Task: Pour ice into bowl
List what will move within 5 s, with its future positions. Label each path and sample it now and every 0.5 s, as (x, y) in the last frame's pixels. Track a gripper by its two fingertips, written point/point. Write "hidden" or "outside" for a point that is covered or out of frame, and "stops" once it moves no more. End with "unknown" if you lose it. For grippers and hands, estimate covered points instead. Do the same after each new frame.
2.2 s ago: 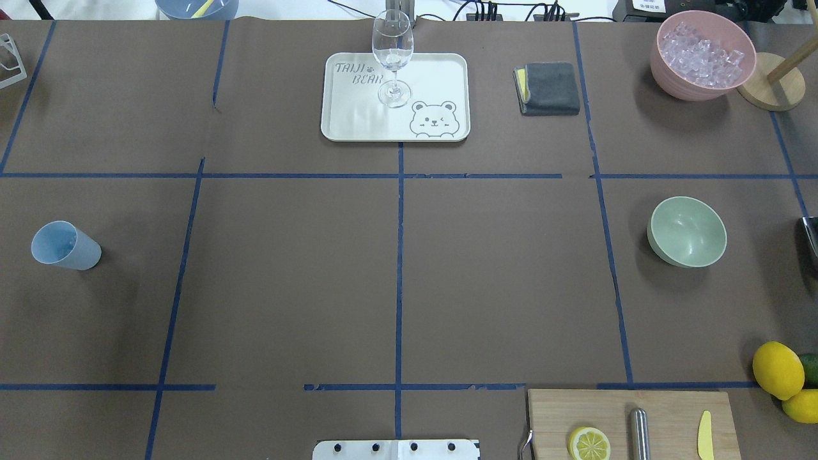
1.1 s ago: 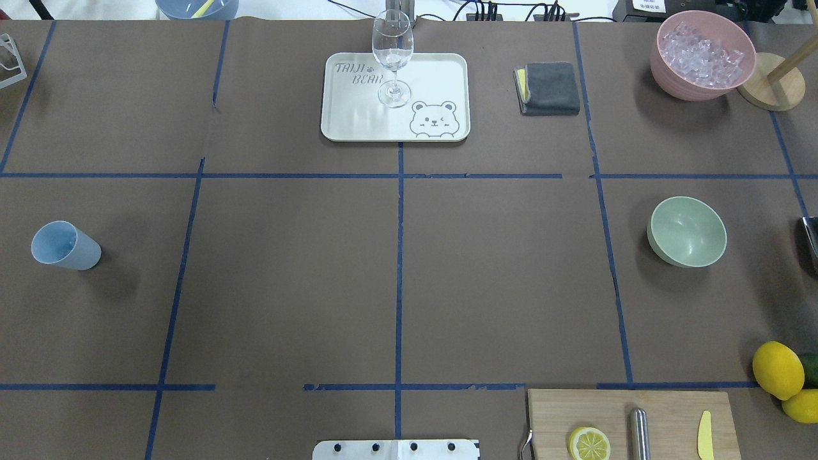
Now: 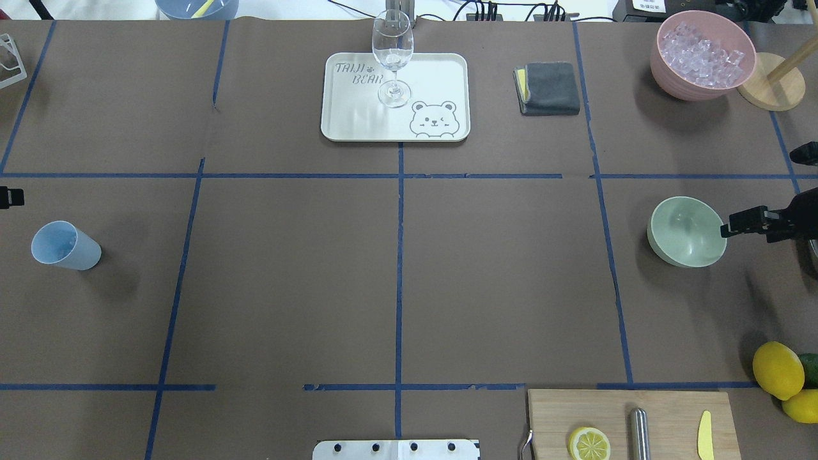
green bowl: (686, 231) (686, 231) (686, 241) (622, 235) (532, 218) (442, 201) (385, 215) (335, 236) (286, 256) stops
robot's left gripper: outside/(21, 198) outside/(21, 204) outside/(20, 206) outside/(4, 224) outside outside/(44, 277) (11, 287)/(65, 282) (22, 271)/(75, 266) (38, 268)/(89, 264) stops
robot's right gripper: (722, 232)/(764, 237) (696, 246)/(738, 250) (703, 253)/(716, 254) (697, 250)/(699, 250) (612, 215)/(614, 216) (481, 214)/(484, 215) (375, 234)/(377, 235) (328, 252)/(331, 253) (319, 272)/(322, 273) (311, 266)/(322, 270) (286, 255)/(332, 271)

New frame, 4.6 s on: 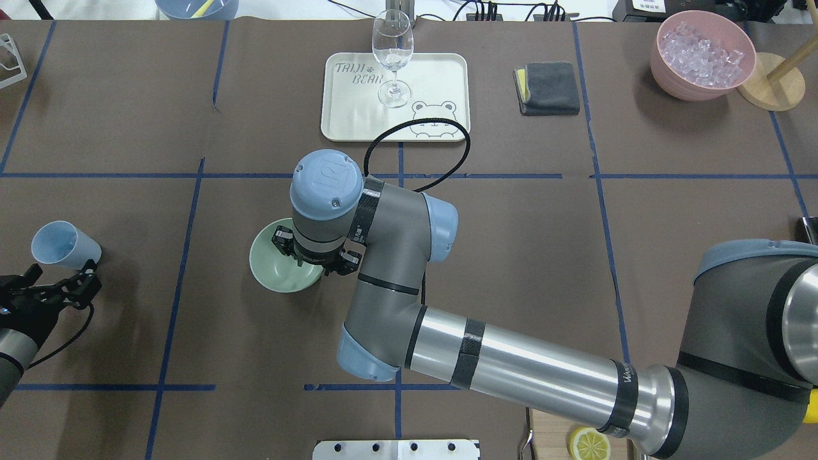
light blue cup: (65, 245) (65, 245) (65, 245) (62, 244) (64, 235) (72, 186) (126, 153) (162, 154) (186, 199) (197, 215) (203, 218)
small batch of ice cubes: hidden hidden hidden hidden hidden hidden hidden (171, 162) (187, 200) (196, 216) (200, 221)
robot's left gripper: (41, 266)/(93, 262) (40, 265)/(91, 262) (42, 255)/(94, 252) (41, 247)/(91, 244) (53, 234)/(97, 231) (64, 181)/(104, 187) (121, 150)/(159, 157) (162, 144)/(200, 151) (174, 189)/(213, 198) (181, 203)/(218, 218) (187, 198)/(217, 217)
robot's right gripper: (305, 263)/(324, 270) (284, 253)/(331, 270) (297, 224)/(346, 240) (318, 211)/(367, 226) (349, 213)/(398, 228) (369, 217)/(418, 231) (403, 231)/(452, 245) (413, 235)/(461, 249) stops

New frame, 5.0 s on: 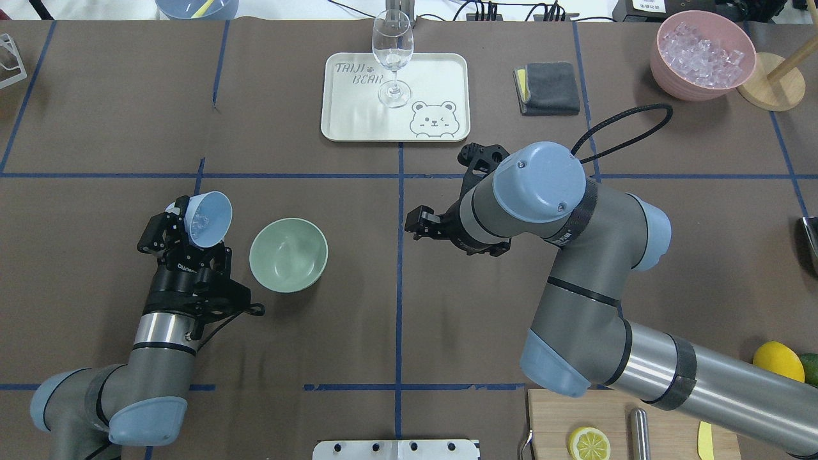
light blue cup: (203, 218) (214, 219) (227, 220) (222, 217) (219, 215) (218, 214) (216, 211) (202, 218) (171, 228) (138, 227) (104, 227)
small batch of ice cubes: (201, 221) (217, 222) hidden (286, 248) (291, 255) (293, 261) stops
robot's left gripper: (188, 198)/(217, 217) (212, 196)/(229, 216) (230, 199)/(236, 218) (231, 198)/(231, 216) (229, 196)/(224, 213) (228, 195)/(223, 212) (225, 190)/(222, 208) (206, 198)/(209, 219) (174, 204)/(183, 229) (120, 201)/(139, 232) (70, 213)/(104, 241)

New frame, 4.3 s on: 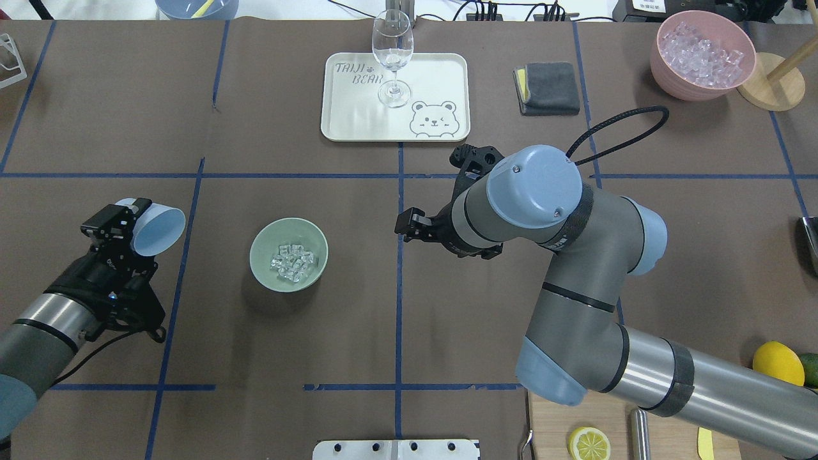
light blue cup: (151, 226) (117, 227) (84, 228) (52, 228) (36, 228) (45, 236) (57, 243) (64, 248) (65, 251) stops
robot's left gripper: (147, 201)/(161, 229) (84, 209)/(114, 239) (62, 218)/(101, 237) (49, 222)/(82, 226) (27, 220)/(59, 218) (42, 227)/(74, 226) (48, 238)/(81, 238) (59, 243)/(92, 243) (57, 244)/(92, 245) (49, 249)/(96, 251) (46, 257)/(94, 262)

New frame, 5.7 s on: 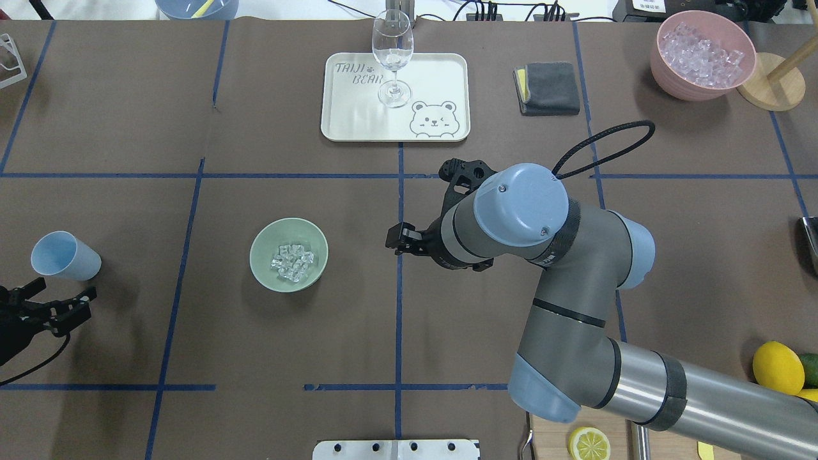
green bowl: (288, 254) (288, 254) (288, 254) (288, 254) (285, 254) (277, 250) (309, 241) (438, 232) (566, 224) (666, 222) (710, 230)
small batch of ice cubes: (293, 262) (293, 262) (293, 262) (293, 262) (288, 260) (275, 254) (316, 251) (435, 242) (555, 234) (650, 232) (695, 241)
robot's left gripper: (45, 281)/(93, 289) (35, 293)/(88, 305) (1, 267)/(57, 288) outside/(23, 252) outside/(15, 222) outside/(17, 223) outside outside outside outside outside
robot's right gripper: (398, 250)/(448, 263) (378, 254)/(428, 266) (327, 238)/(377, 250) (298, 242)/(347, 251) (300, 250)/(338, 259) (313, 260)/(317, 261) (326, 242)/(328, 242) (449, 211)/(451, 212) (603, 204)/(605, 204) (689, 224)/(690, 224) (734, 236)/(736, 237)

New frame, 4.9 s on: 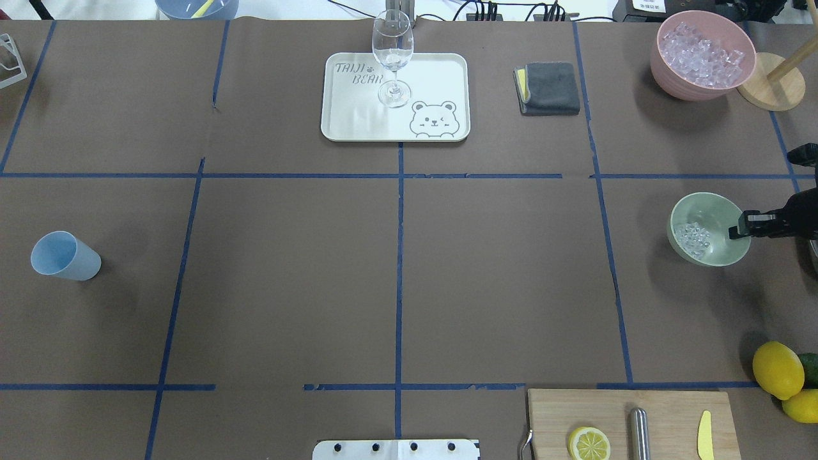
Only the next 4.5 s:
robot's right gripper: (728, 233)/(730, 233) (738, 242)/(740, 242) (733, 242)/(749, 244) (752, 232)/(793, 234) outside outside outside outside stops

